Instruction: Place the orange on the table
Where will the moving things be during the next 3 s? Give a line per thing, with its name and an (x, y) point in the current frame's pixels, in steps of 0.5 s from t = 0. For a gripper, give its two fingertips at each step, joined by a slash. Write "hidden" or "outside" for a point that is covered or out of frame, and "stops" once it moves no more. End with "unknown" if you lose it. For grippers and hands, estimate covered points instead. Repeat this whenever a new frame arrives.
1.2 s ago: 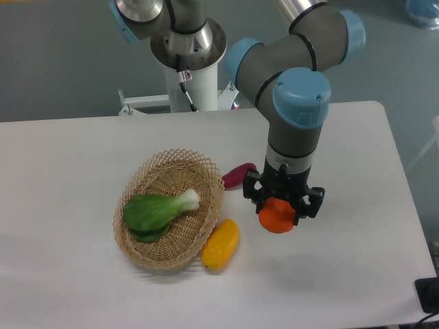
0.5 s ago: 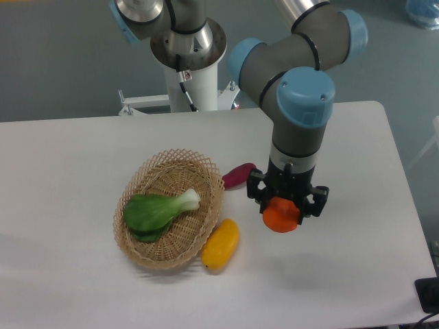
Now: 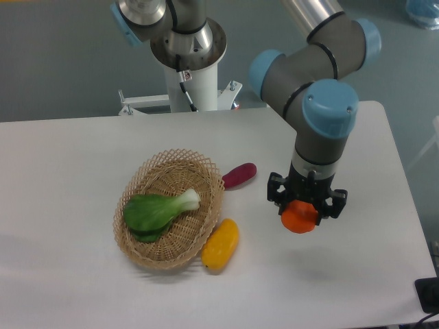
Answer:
orange: (299, 216) (307, 225) (290, 231) (283, 231) stops
gripper: (312, 222)/(286, 215) (320, 230)/(296, 224) (299, 238)/(277, 231) (297, 236)/(271, 227) (301, 236)/(268, 225) (316, 234)/(276, 223) (339, 212)/(296, 199)

